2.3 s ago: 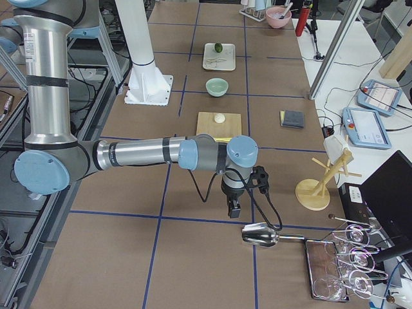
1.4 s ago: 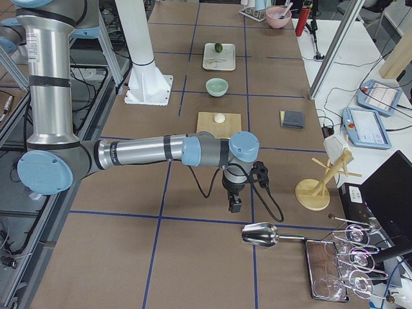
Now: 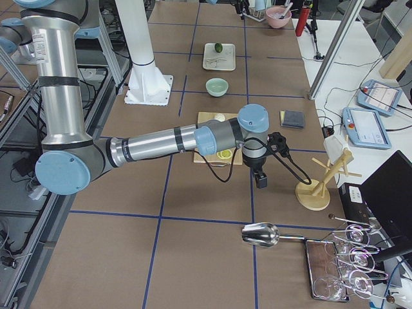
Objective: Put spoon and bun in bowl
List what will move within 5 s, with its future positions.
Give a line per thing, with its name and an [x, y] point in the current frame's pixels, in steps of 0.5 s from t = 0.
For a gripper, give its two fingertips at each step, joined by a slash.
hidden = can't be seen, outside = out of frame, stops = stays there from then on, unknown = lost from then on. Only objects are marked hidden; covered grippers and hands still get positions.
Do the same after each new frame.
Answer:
white spoon: [216, 61] [216, 61] [216, 61] [216, 61] [216, 61] [216, 61] [216, 61] [216, 61] [216, 61] [217, 64] [220, 73]
robot's left gripper: [250, 15]/[244, 19] [235, 33]/[234, 39] [224, 48]/[225, 54] [223, 54]/[224, 60] [223, 56]/[224, 61] [222, 56]/[223, 61] [221, 57]/[222, 62] [222, 59]/[222, 61] [222, 59]/[222, 61] [225, 63]/[225, 65] [228, 72]/[230, 73]

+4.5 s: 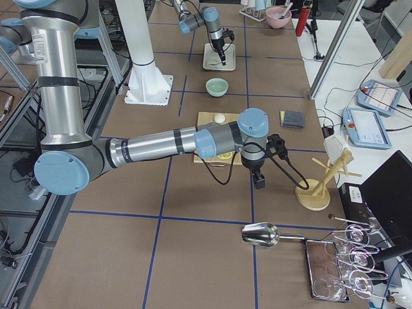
white spoon: [217, 64] [220, 74] [221, 79] [221, 81] [221, 83] [221, 84] hidden hidden hidden [221, 84] hidden
robot's left gripper: [225, 64]/[226, 65] [229, 73]/[230, 74] [228, 79]/[229, 80] [226, 71]/[228, 77] [243, 44]/[239, 52] [257, 6]/[250, 13] outside outside stops
robot's right gripper: [249, 166]/[257, 186] [249, 166]/[257, 186] [248, 167]/[257, 187] [249, 166]/[257, 186] [250, 156]/[260, 175] [247, 122]/[255, 139] [244, 98]/[249, 113] [231, 99]/[234, 111] [222, 108]/[224, 117] [219, 113]/[221, 121] [220, 115]/[221, 118]

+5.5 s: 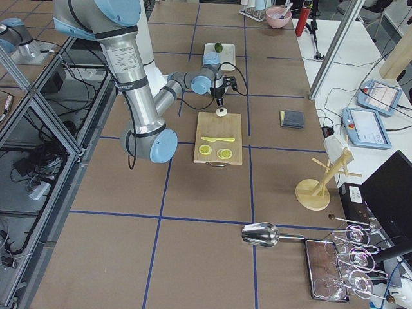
white bun: [221, 112] [226, 89] [223, 87] [220, 88] [217, 89] stops
robot's right gripper: [222, 110]/[222, 111] [226, 87]/[226, 88] [223, 81]/[223, 82] [219, 82]/[219, 87] [230, 77]/[233, 87] [261, 108]/[270, 121] [262, 173]/[276, 191] [247, 206]/[258, 228] [238, 215]/[247, 238] [237, 202]/[243, 225] [236, 198]/[241, 221]

